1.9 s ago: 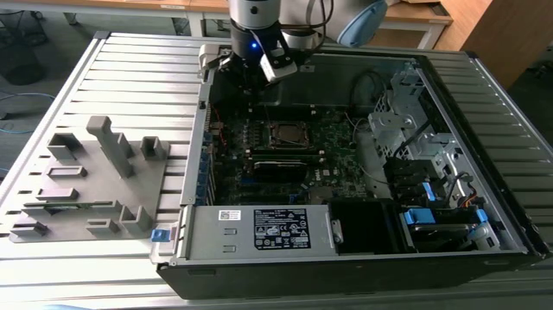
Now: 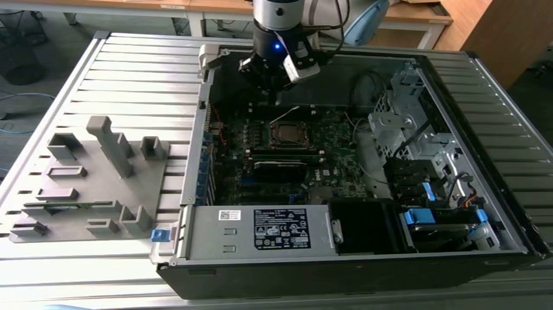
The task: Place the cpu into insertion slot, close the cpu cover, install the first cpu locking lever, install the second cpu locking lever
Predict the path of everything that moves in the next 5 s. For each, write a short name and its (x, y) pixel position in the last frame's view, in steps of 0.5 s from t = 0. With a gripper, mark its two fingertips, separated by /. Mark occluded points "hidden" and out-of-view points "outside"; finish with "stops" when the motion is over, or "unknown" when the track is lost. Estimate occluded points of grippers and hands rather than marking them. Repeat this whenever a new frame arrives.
gripper: (273, 101)/(273, 101) (273, 101)/(273, 101) (274, 103)/(274, 103) (276, 105)/(276, 105) (280, 106)/(279, 106) (283, 107)/(282, 107) stops

